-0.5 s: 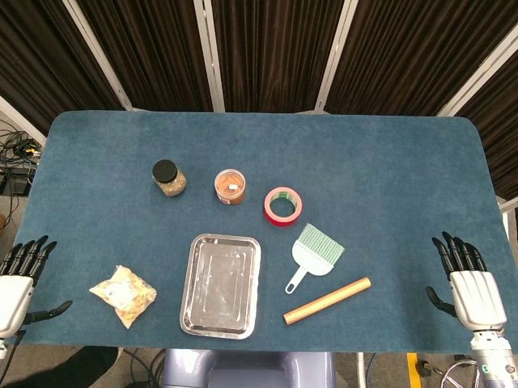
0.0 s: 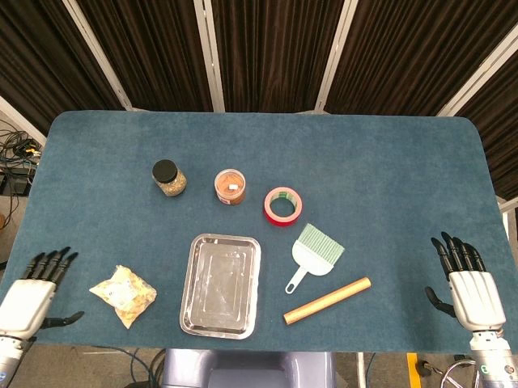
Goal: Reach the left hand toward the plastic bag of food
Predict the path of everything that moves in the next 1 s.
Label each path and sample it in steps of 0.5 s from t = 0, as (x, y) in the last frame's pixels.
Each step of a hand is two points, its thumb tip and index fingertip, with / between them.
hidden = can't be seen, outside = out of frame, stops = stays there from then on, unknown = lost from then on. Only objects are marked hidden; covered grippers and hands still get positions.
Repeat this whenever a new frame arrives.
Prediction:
left hand: (83, 313)/(77, 253) (120, 320)/(128, 266) (134, 301)/(128, 272)

